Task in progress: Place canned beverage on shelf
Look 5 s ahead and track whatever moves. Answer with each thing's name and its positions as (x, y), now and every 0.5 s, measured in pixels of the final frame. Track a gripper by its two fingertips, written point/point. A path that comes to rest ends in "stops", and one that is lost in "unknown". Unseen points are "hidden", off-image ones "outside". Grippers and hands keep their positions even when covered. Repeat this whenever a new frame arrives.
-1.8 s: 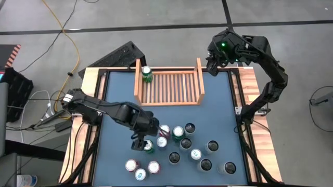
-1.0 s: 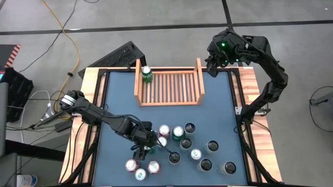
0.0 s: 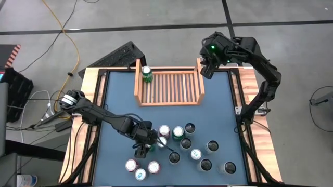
green soda can: (149, 145) (150, 121) (151, 98) (150, 86) (148, 85) (147, 84) stops
robot's left gripper: (151, 139)/(149, 149) (150, 128)/(149, 139) (155, 92)/(154, 101) (149, 76)/(150, 85) (149, 78)/(148, 86) (149, 78)/(149, 86) (149, 79)/(148, 87) (148, 77)/(148, 86) (147, 76)/(146, 85) (146, 75)/(146, 85) (148, 71)/(148, 81)

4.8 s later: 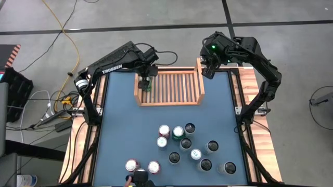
green soda can: (178, 133) (178, 133) (178, 133) (178, 133) (178, 133) (178, 133) (173, 121) (165, 102) (155, 97) (152, 95) (150, 93)
robot's left gripper: (148, 73)/(147, 83) (158, 83)/(156, 94) (175, 116)/(170, 127) (182, 124)/(176, 135) (182, 127)/(177, 138) (181, 128)/(176, 137) (183, 118)/(178, 127) (168, 96)/(165, 106) (156, 89)/(155, 100) (150, 87)/(151, 96) (148, 87)/(150, 95)

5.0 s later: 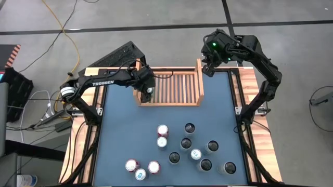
green soda can: (150, 93) (150, 93) (150, 93) (149, 96) (148, 98) stops
robot's left gripper: (148, 87)/(150, 95) (148, 88)/(151, 96) (147, 90)/(149, 98) (147, 93)/(147, 101) (148, 95)/(147, 103) (148, 93)/(146, 102) (145, 92)/(144, 102) (146, 91)/(145, 101) (145, 93)/(145, 104) (145, 92)/(144, 104) (149, 84)/(148, 96)

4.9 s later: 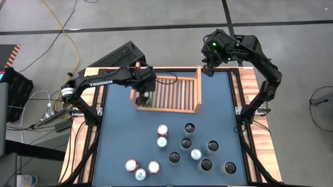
robot's left gripper: (148, 86)/(147, 98) (147, 88)/(146, 101) (138, 105)/(137, 118) (138, 103)/(139, 118) (134, 104)/(137, 117) (133, 108)/(139, 119) (133, 105)/(138, 116) (136, 103)/(140, 115) (137, 98)/(140, 110) (139, 97)/(143, 109) (140, 98)/(143, 109)
robot's right gripper: (205, 59)/(205, 59) (209, 73)/(209, 73) (211, 94)/(211, 94) (206, 91)/(206, 91) (209, 83)/(209, 83) (210, 83)/(210, 83) (210, 84)/(210, 84) (210, 85)/(210, 85) (211, 85)/(211, 85) (201, 93)/(201, 93) (197, 106)/(197, 106)

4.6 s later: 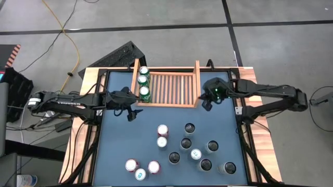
robot's left gripper: (140, 98)/(143, 109) (140, 98)/(143, 109) (140, 98)/(143, 109) (140, 98)/(143, 109) (144, 95)/(148, 106) (146, 88)/(150, 97) (155, 91)/(157, 98) (157, 94)/(157, 94) (153, 93)/(153, 93) (148, 93)/(148, 93) (150, 93)/(150, 93)
robot's right gripper: (200, 97)/(200, 97) (198, 104)/(198, 104) (200, 98)/(200, 98) (200, 97)/(200, 97) (203, 97)/(203, 97) stops

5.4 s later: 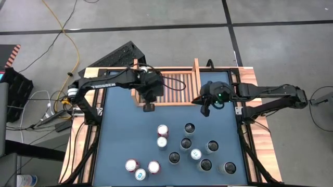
robot's left gripper: (156, 99)/(156, 99) (135, 91)/(135, 91) (124, 95)/(124, 95) (124, 101)/(124, 101) (129, 101)/(129, 101) (133, 100)/(133, 100) stops
robot's right gripper: (193, 99)/(193, 99) (176, 90)/(176, 90) (159, 92)/(159, 92) (156, 90)/(156, 90) (155, 93)/(155, 93) (151, 91)/(151, 91) (153, 94)/(153, 94) (153, 97)/(153, 97) (153, 100)/(153, 100) (154, 92)/(154, 92) (152, 98)/(152, 98)

